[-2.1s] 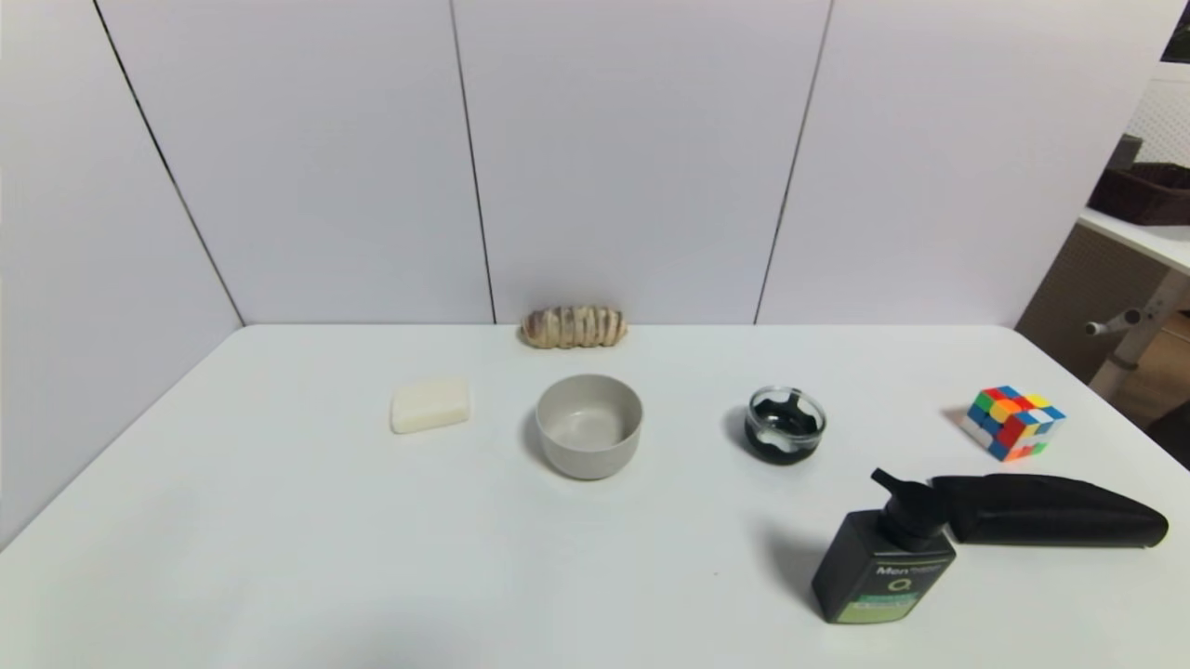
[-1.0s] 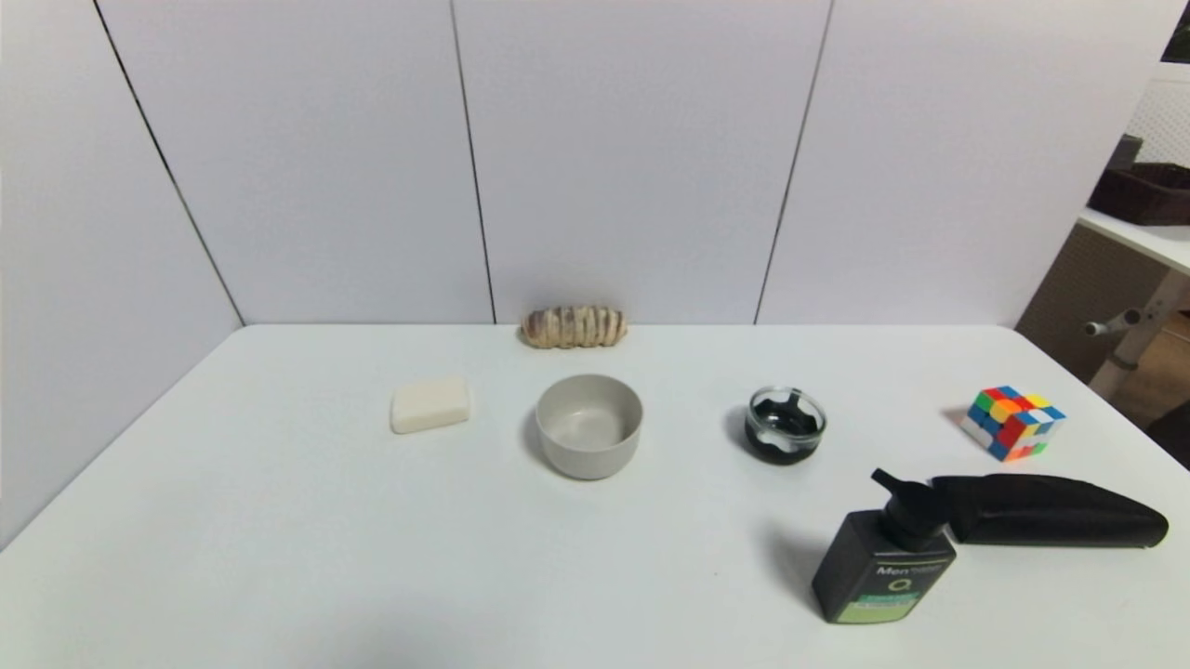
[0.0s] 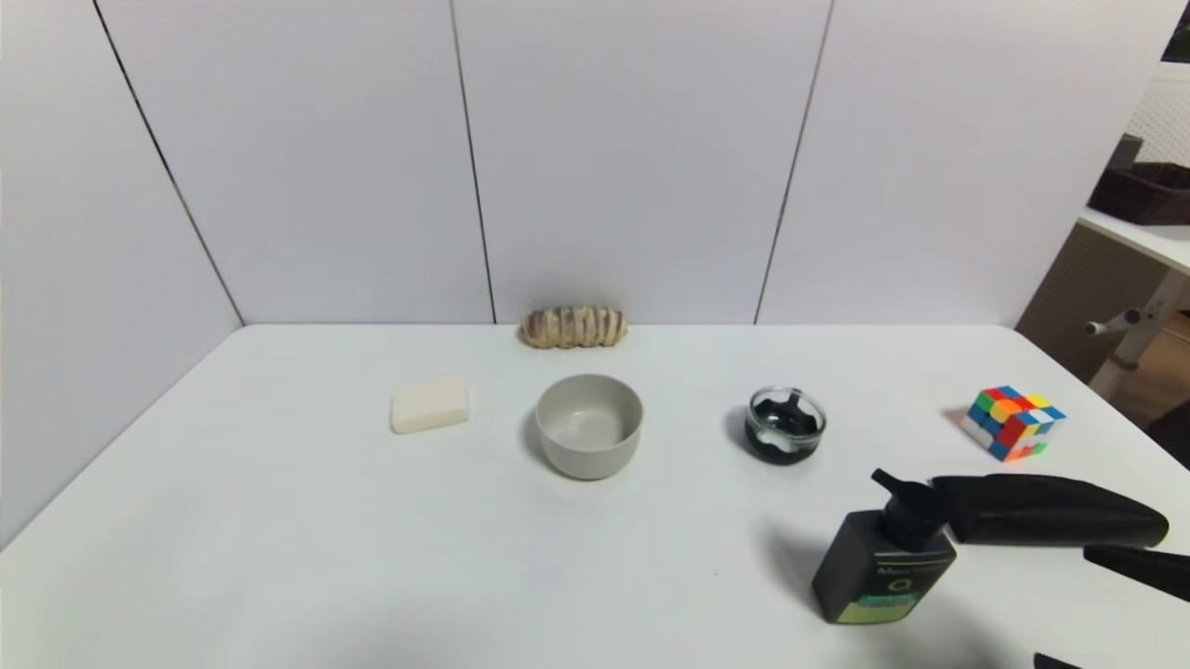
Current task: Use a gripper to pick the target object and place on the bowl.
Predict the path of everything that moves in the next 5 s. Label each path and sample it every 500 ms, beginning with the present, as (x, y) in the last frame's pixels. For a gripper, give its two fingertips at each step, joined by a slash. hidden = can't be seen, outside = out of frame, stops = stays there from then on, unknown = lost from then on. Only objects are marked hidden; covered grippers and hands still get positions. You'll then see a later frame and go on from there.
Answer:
black pump bottle with green label: (885, 554) (885, 554) (885, 554) (885, 554) (885, 554) (885, 554) (885, 554) (885, 554) (885, 553) (884, 546) (846, 486)
black robot gripper: (1034, 656)/(1084, 552) (971, 643)/(1012, 539) (921, 624)/(956, 524) (891, 597)/(930, 507) (876, 593)/(917, 506) (873, 618)/(912, 520) (866, 626)/(904, 526) (862, 609)/(901, 518) (859, 593)/(897, 512) (862, 581)/(893, 522) (826, 521)/(852, 473)

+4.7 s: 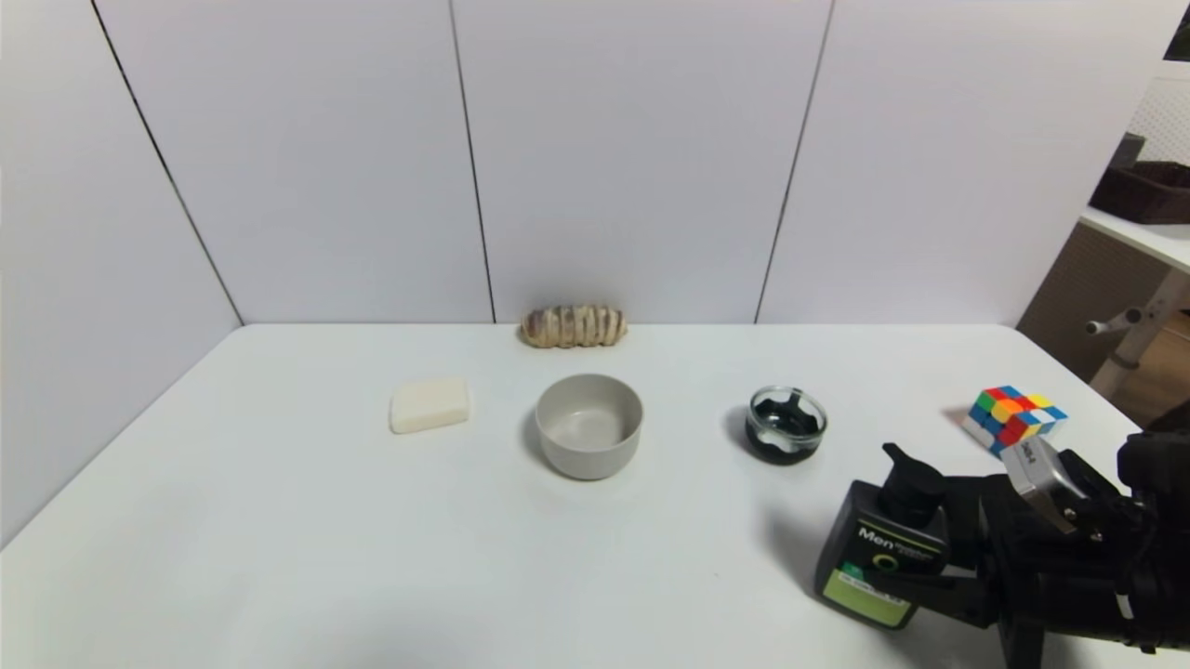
black pump bottle with green label: (883, 543) (813, 437) (742, 332) (673, 332) (604, 349) (586, 362) (588, 385) (577, 397) stops
black robot gripper: (863, 576)/(891, 526) (794, 472)/(818, 427) (725, 369)/(746, 329) (660, 367)/(677, 329) (596, 381)/(608, 344) (575, 392)/(588, 358) (576, 409)/(588, 375) (580, 421)/(593, 360) (636, 400)/(638, 333) (777, 381)/(781, 308) outside

